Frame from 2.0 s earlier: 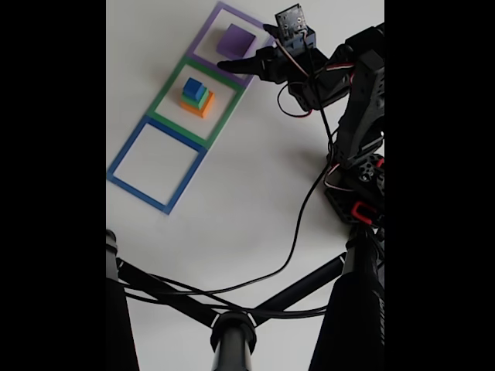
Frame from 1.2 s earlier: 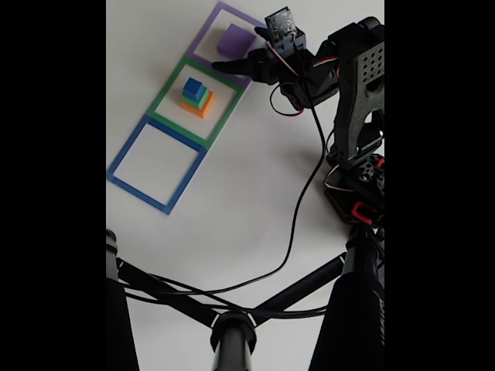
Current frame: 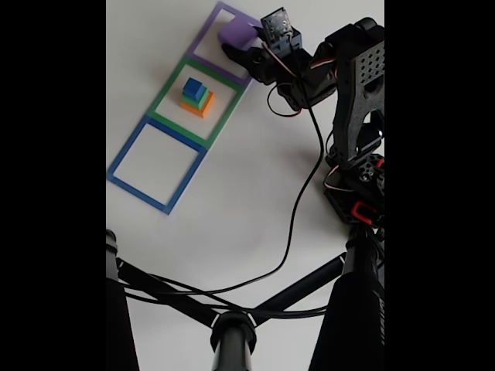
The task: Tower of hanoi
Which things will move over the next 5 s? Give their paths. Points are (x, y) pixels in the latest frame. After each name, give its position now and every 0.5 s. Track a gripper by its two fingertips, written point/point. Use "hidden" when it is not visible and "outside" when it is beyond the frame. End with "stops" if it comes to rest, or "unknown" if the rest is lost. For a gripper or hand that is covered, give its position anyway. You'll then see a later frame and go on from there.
purple cube: (237, 34) (227, 15) hidden (189, 0) (191, 47) (191, 97) (162, 134) (149, 156) (151, 163) stops
black robot gripper: (248, 26)/(222, 46) (239, 8)/(210, 30) (215, 1)/(187, 5) (203, 0)/(178, 12) (201, 22)/(180, 77) (194, 67)/(185, 132) (167, 111)/(159, 159) (152, 138)/(145, 177) (152, 145)/(146, 183) stops

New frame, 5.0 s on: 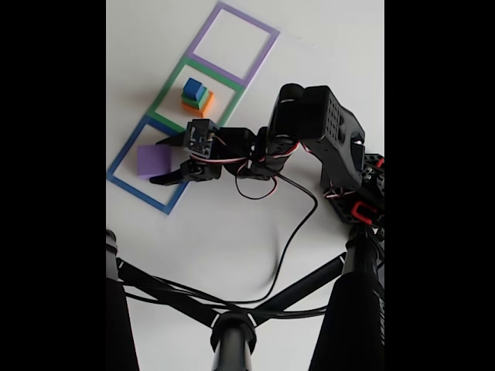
black robot gripper: (155, 144)/(149, 181) (155, 144)/(150, 185) (146, 141)/(142, 187) (131, 121)/(126, 169) (181, 80)/(176, 111) (231, 38)/(225, 53) (234, 38)/(222, 57) (225, 47)/(206, 77) (217, 56)/(192, 93) (208, 66)/(185, 103) (200, 71)/(180, 104)

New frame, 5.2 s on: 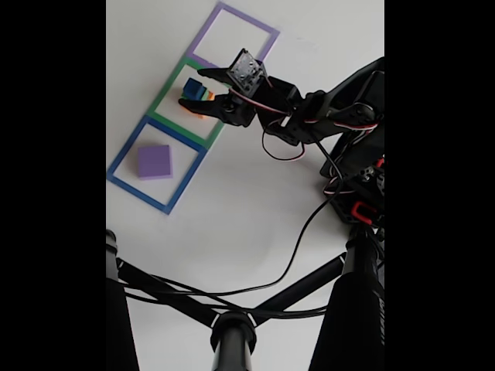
small blue cube: (194, 89) (194, 89) (194, 89) (184, 78) (195, 68) (212, 81) (194, 114) (159, 147) (152, 148) (153, 151) (154, 154)
black robot gripper: (197, 71)/(179, 101) (193, 76)/(181, 95) (192, 78)/(182, 94) (183, 66)/(172, 84) (194, 56)/(184, 78) (208, 68)/(200, 93) (189, 100)/(184, 126) (154, 136)/(150, 156) (147, 137)/(143, 156) (148, 140)/(144, 160) (149, 143)/(146, 163)

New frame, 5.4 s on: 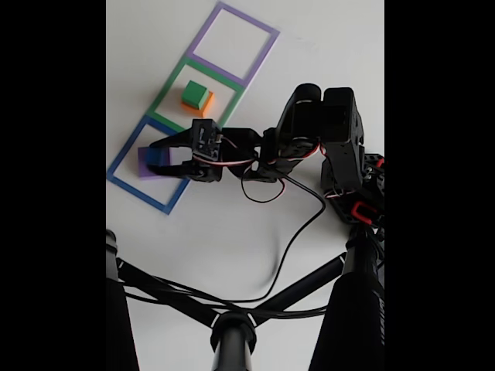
black robot gripper: (149, 145)/(147, 166) (155, 119)/(152, 135) (160, 92)/(158, 104) (210, 66)/(203, 80) (261, 40)/(248, 56) (250, 46)/(222, 82) (232, 59)/(203, 101) (221, 70)/(195, 113) (207, 73)/(183, 117) (203, 77)/(180, 117) (198, 80)/(179, 112)

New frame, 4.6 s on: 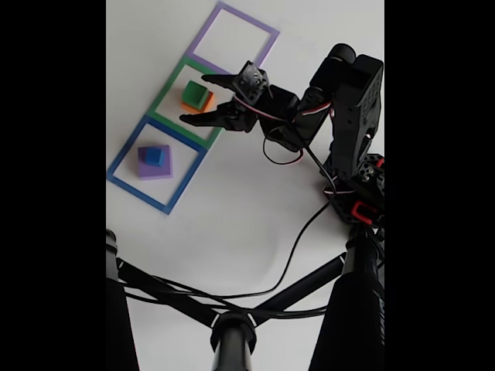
green cube: (196, 95) (196, 95) (196, 93) (191, 80) (199, 44) (244, 8) (267, 0) hidden (267, 23) (248, 34) (238, 43)
black robot gripper: (202, 77)/(179, 117) (196, 80)/(179, 111) (196, 81)/(183, 101) (192, 68)/(178, 89) (203, 31)/(186, 55) (246, 0)/(228, 21) (283, 0)/(264, 7) (291, 4)/(271, 9) (273, 15)/(253, 27) (255, 25)/(235, 37) (244, 34)/(225, 46)

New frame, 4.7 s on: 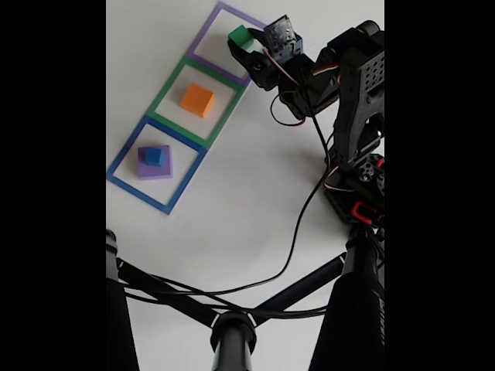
green cube: (241, 38) (236, 46) (236, 47) (235, 47) (235, 48) (235, 48) hidden (235, 48) stops
black robot gripper: (247, 29)/(228, 41) (242, 37)/(224, 49) (238, 31)/(224, 43) (235, 26)/(224, 37) (231, 20)/(224, 30) (235, 71)/(231, 83) (227, 104)/(225, 116) (192, 117)/(183, 160) (176, 121)/(167, 168) (167, 129)/(160, 175) (158, 137)/(153, 183)

